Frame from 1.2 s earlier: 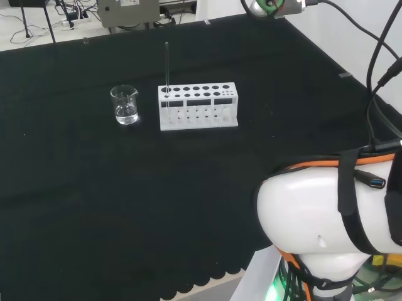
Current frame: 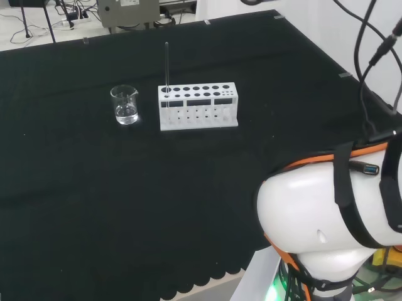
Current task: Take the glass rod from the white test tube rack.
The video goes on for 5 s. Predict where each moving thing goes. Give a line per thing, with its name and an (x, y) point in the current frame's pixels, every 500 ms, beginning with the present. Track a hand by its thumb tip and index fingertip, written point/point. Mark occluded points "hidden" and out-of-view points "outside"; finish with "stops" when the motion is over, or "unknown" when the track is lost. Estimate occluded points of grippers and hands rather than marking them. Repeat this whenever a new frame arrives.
robot hand: outside outside outside outside outside (161, 6)/(163, 0) (158, 11)/(160, 1) (155, 17)/(158, 2) (155, 28)/(156, 10) (157, 41)/(157, 22) (160, 50)/(160, 32)

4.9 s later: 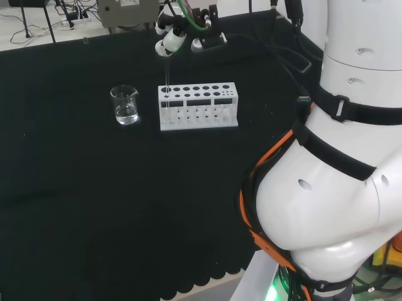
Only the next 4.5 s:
glass rod: (168, 82) (168, 82) (168, 82) (168, 82) (168, 82) (168, 82) (168, 82) (168, 75) (165, 60) (163, 51)
robot hand: (160, 49)/(160, 31) (161, 53)/(160, 36) (162, 54)/(162, 38) (163, 54)/(164, 41) (163, 54)/(165, 44) (162, 55)/(164, 47) (164, 55)/(163, 48) (164, 50)/(162, 42) (160, 33)/(157, 24) (157, 23)/(155, 14)

